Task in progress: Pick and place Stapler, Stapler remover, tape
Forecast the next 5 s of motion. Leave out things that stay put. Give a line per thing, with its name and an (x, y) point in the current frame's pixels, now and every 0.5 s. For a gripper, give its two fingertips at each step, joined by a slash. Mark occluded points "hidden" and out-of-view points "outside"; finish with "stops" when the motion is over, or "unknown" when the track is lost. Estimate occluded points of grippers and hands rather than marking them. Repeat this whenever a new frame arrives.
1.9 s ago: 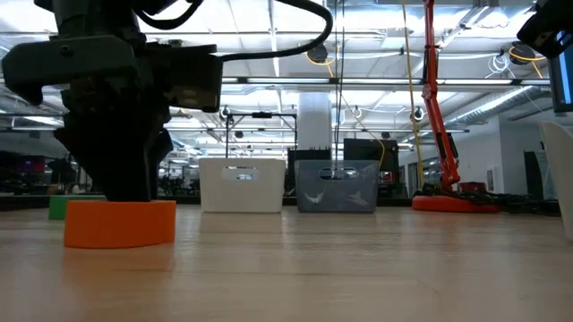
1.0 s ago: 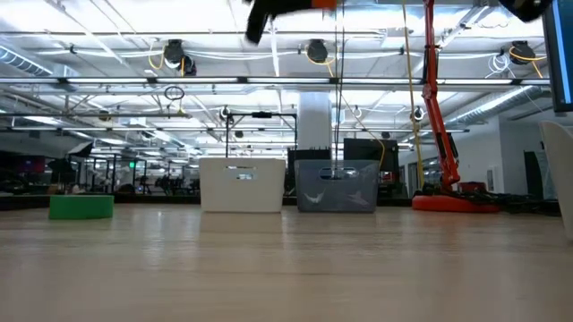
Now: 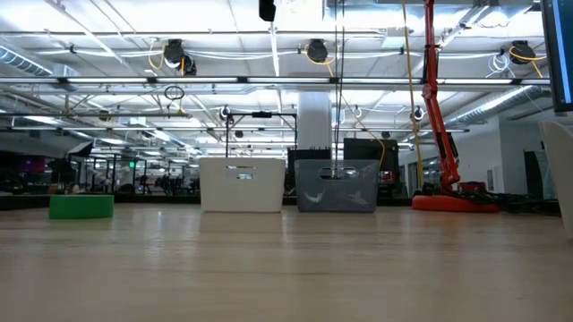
orange tape roll: hidden hidden hidden hidden (414, 6) (537, 14) hidden hidden hidden hidden hidden
robot's left gripper: outside outside outside outside (285, 31)/(300, 1) (254, 68)/(268, 37) (245, 97)/(258, 62) stops
robot's right gripper: outside outside outside outside outside/(381, 2) outside outside outside outside outside outside

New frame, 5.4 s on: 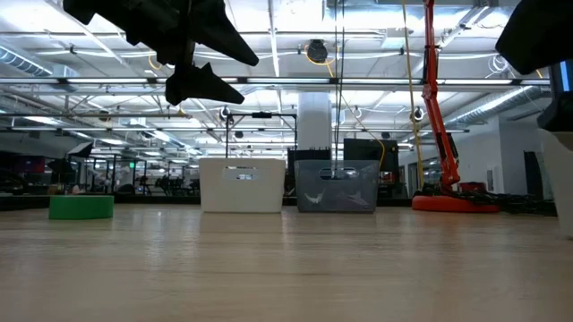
robot's left gripper: (244, 98)/(257, 62) (247, 95)/(259, 57) (239, 90)/(239, 40) (177, 146)/(185, 107) (201, 126)/(209, 79) (225, 99)/(233, 41) (230, 105)/(244, 56) (195, 142)/(216, 106) (194, 148)/(218, 110) (182, 157)/(205, 123) (109, 168)/(127, 158)
robot's right gripper: outside outside outside outside outside outside (517, 9)/(517, 9) (519, 26)/(519, 26) (496, 70)/(496, 70) (483, 74)/(483, 74) (471, 84)/(471, 84)

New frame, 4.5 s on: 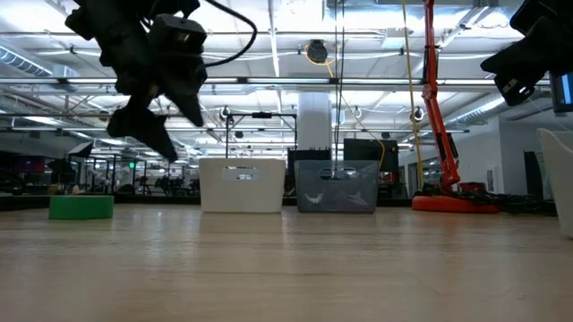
green tape roll: (81, 207) (81, 207) (81, 207) (81, 207) (84, 207) (147, 162) hidden hidden hidden hidden hidden
robot's left gripper: (182, 157)/(205, 123) (109, 168)/(127, 158) (100, 177)/(122, 174) (88, 189)/(115, 188) (92, 225)/(109, 229) (134, 194)/(137, 192) outside outside outside outside outside
robot's right gripper: (483, 74)/(483, 74) (471, 84)/(471, 84) (467, 86)/(467, 86) (467, 87)/(467, 87) (467, 87)/(467, 87) (466, 86)/(466, 87) (452, 36)/(449, 40) (418, 1)/(407, 25) outside outside outside

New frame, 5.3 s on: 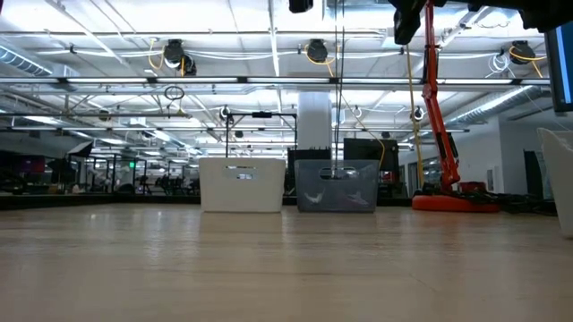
robot's right gripper: outside outside outside (456, 19)/(453, 25) outside outside outside outside outside outside outside

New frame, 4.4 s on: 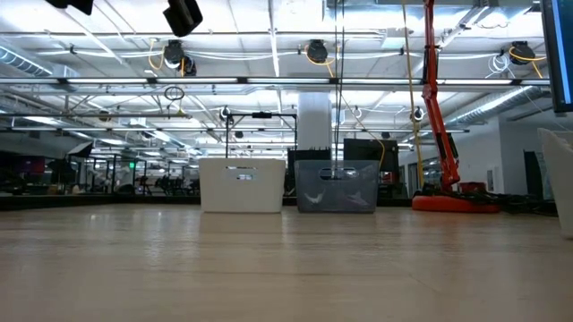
robot's left gripper: outside outside outside outside outside (146, 1)/outside (141, 34)/(130, 22) (150, 71)/(141, 63) (145, 78)/(137, 70) (145, 82)/(137, 75) (145, 82)/(137, 75)
robot's right gripper: outside outside outside outside outside (501, 3)/(497, 7) (469, 49)/(466, 52) (457, 78)/(455, 80) (454, 91)/(453, 93) (450, 95)/(448, 97) (450, 95)/(448, 96)

